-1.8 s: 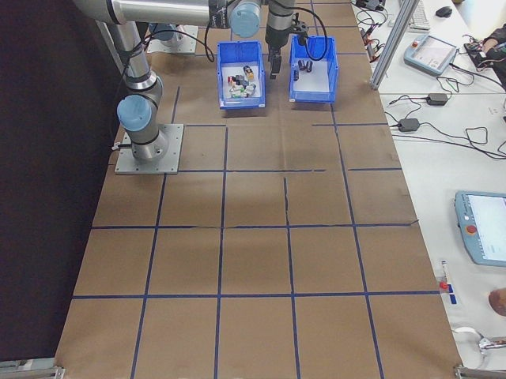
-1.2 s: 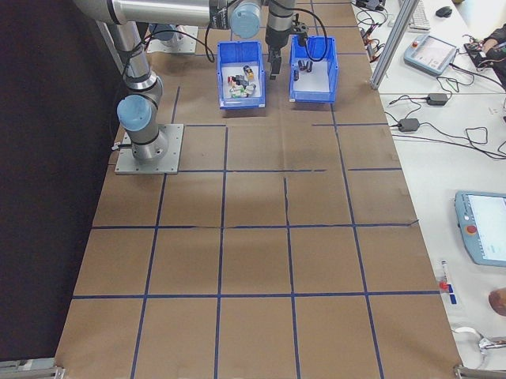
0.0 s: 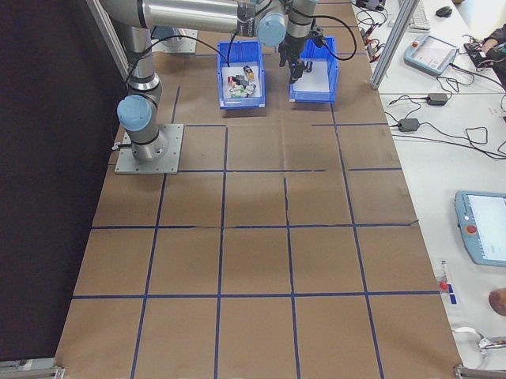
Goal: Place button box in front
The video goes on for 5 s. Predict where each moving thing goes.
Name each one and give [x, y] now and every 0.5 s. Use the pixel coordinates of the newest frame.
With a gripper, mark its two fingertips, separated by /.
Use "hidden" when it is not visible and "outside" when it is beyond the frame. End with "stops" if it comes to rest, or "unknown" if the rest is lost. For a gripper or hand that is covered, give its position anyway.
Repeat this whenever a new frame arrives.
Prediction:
blue bin with dark cylinders: [313, 69] [313, 69] [313, 69] [313, 69] [313, 69] [313, 69] [316, 69] [320, 67] [329, 84] [341, 105] [330, 125]
robot's left gripper: outside outside outside/[253, 1] [229, 1]/[240, 10] [213, 16]/[231, 21] [211, 34]/[230, 36] [209, 48]/[228, 50] [208, 53]/[227, 55] [212, 61]/[230, 62] [220, 66]/[225, 66] [227, 67]/[227, 67]
robot's right gripper: [282, 67]/[291, 83] [297, 52]/[316, 62] [303, 42]/[323, 47] [291, 40]/[311, 42] [288, 52]/[307, 52] [290, 61]/[303, 61] [296, 61]/[298, 60] [299, 58]/[299, 58] [311, 64]/[311, 64] [321, 89]/[322, 89] [306, 115]/[306, 115]

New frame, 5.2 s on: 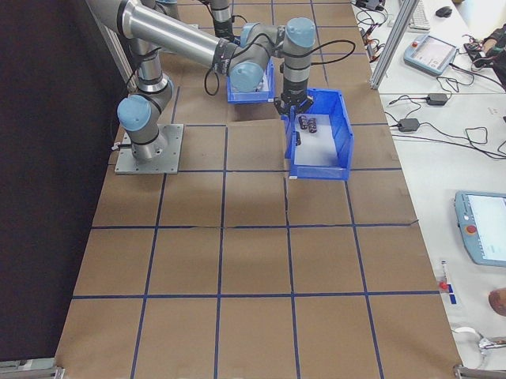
blue bin with colored buttons: [251, 69] [264, 52] [276, 34] [295, 43] [316, 59] [328, 72] [323, 78] stops
blue bin with dark cylinders: [319, 134] [303, 133] [286, 131] [283, 131] [283, 131] [283, 131] [281, 130] [273, 122] [266, 115] [259, 105] [252, 96]
robot's left gripper: [229, 64]/[229, 64] [235, 51]/[235, 51] [253, 30]/[253, 30] [287, 27]/[287, 27] [307, 49]/[307, 49] [300, 64]/[316, 64] [300, 60]/[320, 59] [297, 25]/[317, 25] outside outside outside
robot's right gripper: [291, 121]/[291, 121] [261, 119]/[261, 119] [256, 119]/[256, 119] [256, 119]/[257, 119] [256, 120]/[256, 120] [255, 120]/[256, 120] [255, 120]/[255, 120] [252, 115]/[252, 115] [243, 102]/[243, 102] [235, 93]/[235, 93] [229, 85]/[229, 85]

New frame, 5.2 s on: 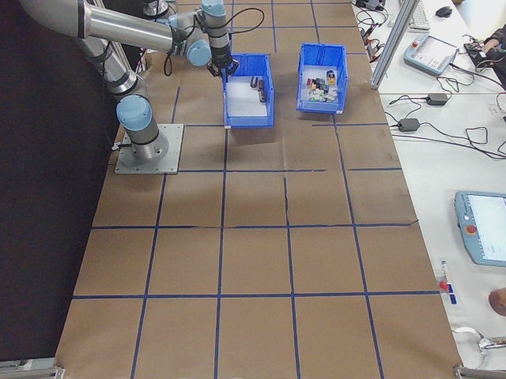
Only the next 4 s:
robot's right gripper: [226, 82]/[226, 82] [225, 79]/[225, 79] [222, 78]/[229, 77] [216, 75]/[235, 74] [217, 71]/[237, 70] [227, 64]/[247, 68] [250, 58]/[265, 70] [274, 59]/[278, 76] [276, 62]/[274, 78]

